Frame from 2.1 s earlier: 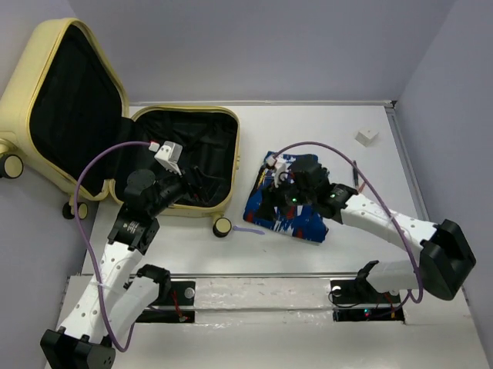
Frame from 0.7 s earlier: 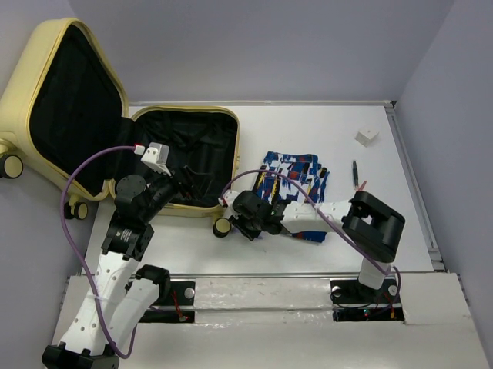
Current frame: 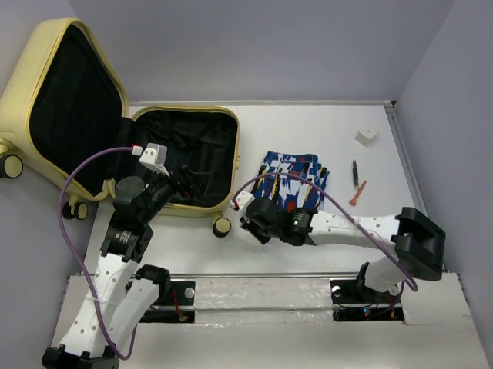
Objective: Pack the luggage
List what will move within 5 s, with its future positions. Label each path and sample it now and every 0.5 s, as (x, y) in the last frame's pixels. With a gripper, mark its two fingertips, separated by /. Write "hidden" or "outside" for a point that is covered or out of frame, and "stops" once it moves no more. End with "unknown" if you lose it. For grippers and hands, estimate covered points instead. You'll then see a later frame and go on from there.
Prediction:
lavender cosmetic stick: hidden (220, 153) (198, 157) (190, 155) stops
black cosmetic pen: (355, 174) (355, 174) hidden (354, 174) (333, 165) (249, 125) (209, 169) (214, 176) stops
coral makeup brush: (357, 193) (357, 193) (357, 193) (357, 193) (357, 193) (357, 193) (357, 193) (357, 193) (349, 181) (257, 157) (205, 168)
robot's left gripper: (189, 167)/(211, 172) (172, 166)/(197, 166) (175, 168)/(200, 169) (179, 168)/(204, 170) (179, 168)/(204, 170) (179, 168)/(203, 170) (180, 169)/(205, 172) (184, 171)/(209, 177) (185, 172)/(209, 179) (179, 170)/(204, 175) (179, 170)/(204, 174)
robot's right gripper: (253, 231)/(253, 230) (218, 157)/(220, 156) (323, 143)/(337, 146) (347, 167)/(360, 171) (350, 165)/(353, 165) (249, 109)/(252, 109) (321, 159)/(335, 166) (351, 191)/(361, 197) (356, 188)/(357, 189) (233, 116)/(244, 115) (339, 124)/(361, 134)

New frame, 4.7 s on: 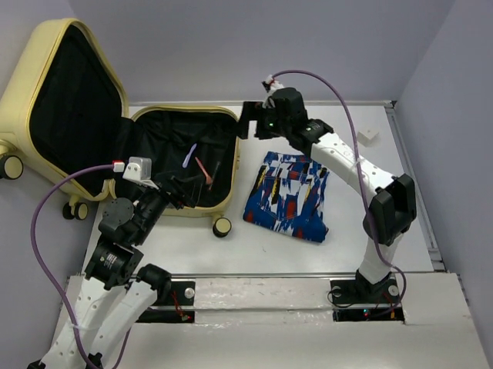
folded blue patterned garment: (287, 197) (287, 197) (287, 197) (287, 197) (287, 197) (287, 197) (286, 197) (288, 195) (306, 188) (312, 186) (312, 186)
coral makeup brush: (203, 171) (206, 165) (209, 159) stops
small white box: (367, 137) hidden hidden hidden (197, 138) hidden hidden (153, 159) stops
robot's left gripper: (179, 170)/(204, 174) (179, 170)/(204, 174) (178, 169)/(203, 173) (177, 169)/(202, 172) (174, 168)/(199, 170) (178, 167)/(203, 170) (203, 172)/(223, 176) (224, 183)/(242, 187) (248, 203)/(271, 207) (261, 197)/(285, 200) (268, 195)/(284, 196)
robot's right gripper: (238, 128)/(260, 127) (359, 127)/(381, 138) (356, 132)/(375, 140) (337, 127)/(351, 130) (194, 137)/(214, 128) (299, 148)/(321, 151) (307, 177)/(326, 184) (313, 177)/(313, 177) (338, 171)/(339, 172) (339, 171)/(341, 172) (338, 168)/(356, 180)

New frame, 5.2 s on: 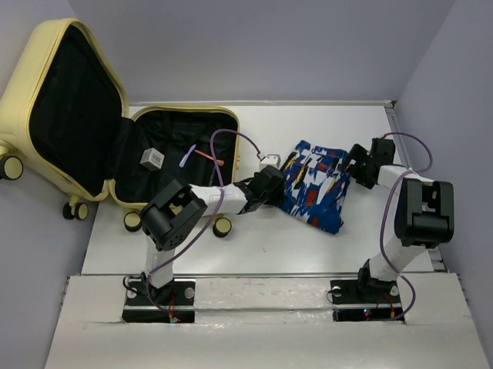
yellow hard-shell suitcase: (117, 129) (117, 129) (117, 129) (117, 129) (117, 129) (118, 130) (118, 129) (141, 129) (179, 150) (220, 162) (233, 160)
folded blue patterned garment: (313, 186) (310, 184) (291, 167) (214, 130) (190, 162) (190, 162) (190, 162) (192, 159) hidden hidden hidden
robot's left gripper: (270, 195)/(283, 196) (277, 196)/(280, 196) (273, 170)/(275, 170) (153, 137)/(172, 126) (84, 168)/(109, 143) (57, 208)/(77, 180) (53, 178)/(56, 173) (89, 160)/(90, 159) (201, 179)/(228, 189) (161, 127)/(193, 121) (150, 81)/(175, 70)
robot's right gripper: (338, 168)/(355, 180) (329, 167)/(330, 168) (316, 143)/(318, 144) (224, 105)/(226, 106) (201, 142)/(217, 142) (218, 134)/(235, 129) (226, 159)/(242, 155) (240, 157)/(242, 157) (240, 155)/(243, 155) (273, 153)/(277, 154) (290, 124)/(290, 124)

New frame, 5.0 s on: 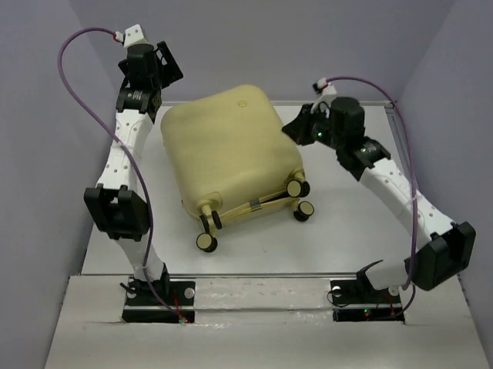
yellow hard-shell suitcase: (233, 160) (233, 160) (231, 160) (227, 160) (222, 160) (222, 160) (222, 160) (222, 159) (225, 153) stops
robot's left gripper: (150, 78)/(175, 67) (185, 89)/(201, 81) (189, 101)/(204, 95) (155, 139)/(168, 125) (165, 161)/(182, 150) (171, 110)/(194, 100) (147, 111)/(166, 98) (155, 126)/(171, 114) (148, 137)/(167, 123) (208, 143)/(230, 143) (230, 224)/(241, 225)
robot's right gripper: (283, 128)/(283, 128) (262, 226)/(262, 226) (276, 202)/(276, 202) (288, 168)/(288, 168) (260, 111)/(278, 113) (287, 141)/(287, 141) (265, 197)/(265, 197) (270, 185)/(270, 185) (285, 147)/(291, 147) (283, 185)/(284, 185) (274, 192)/(278, 191)

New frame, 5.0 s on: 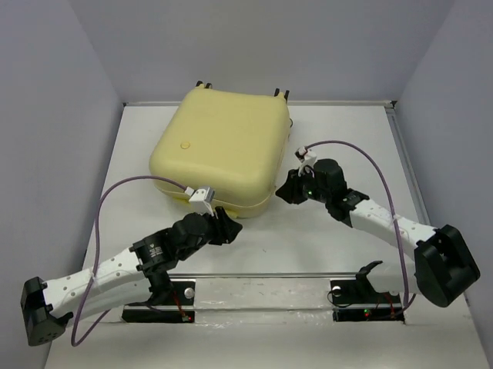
yellow hard-shell suitcase: (223, 151) (223, 151) (223, 151) (223, 151) (224, 150) (228, 148) (233, 138) stops
robot's left gripper: (230, 224)/(241, 225) (216, 219)/(233, 215) (211, 216)/(226, 211) (221, 217)/(231, 215) (231, 204)/(241, 202) (238, 202)/(249, 201) (248, 190)/(259, 189) (230, 181)/(242, 179) (217, 202)/(233, 198) (225, 200)/(241, 196) (236, 183)/(252, 180)
robot's right gripper: (274, 192)/(278, 191) (275, 193)/(281, 187) (270, 195)/(275, 187) (270, 191)/(272, 187) (273, 193)/(273, 193) (271, 212)/(271, 212) (239, 253)/(239, 253) (270, 216)/(270, 216) (285, 196)/(296, 191) (277, 186)/(283, 182) (280, 187)/(280, 187)

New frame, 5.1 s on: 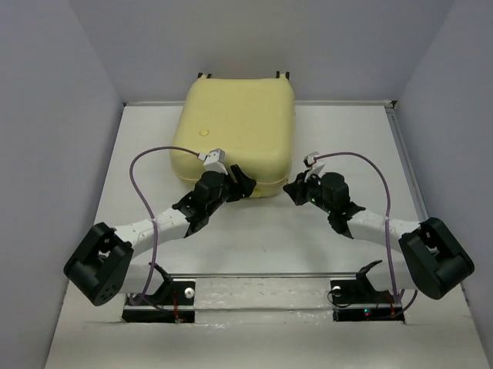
robot's left gripper: (238, 183)/(254, 180) (244, 184)/(259, 182) (240, 189)/(256, 186) (202, 203)/(216, 196) (201, 198)/(214, 188) (211, 188)/(212, 187) (219, 196)/(222, 193) (223, 199)/(227, 195) (232, 196)/(236, 192) (224, 196)/(240, 190) (165, 119)/(183, 104)
robot's right gripper: (282, 187)/(282, 187) (264, 193)/(264, 193) (256, 200)/(256, 200) (256, 216)/(256, 216) (251, 211)/(260, 207) (255, 194)/(268, 191) (258, 199)/(268, 195) (264, 196)/(264, 196) (232, 202)/(232, 202) (266, 193)/(271, 191) (315, 152)/(315, 152)

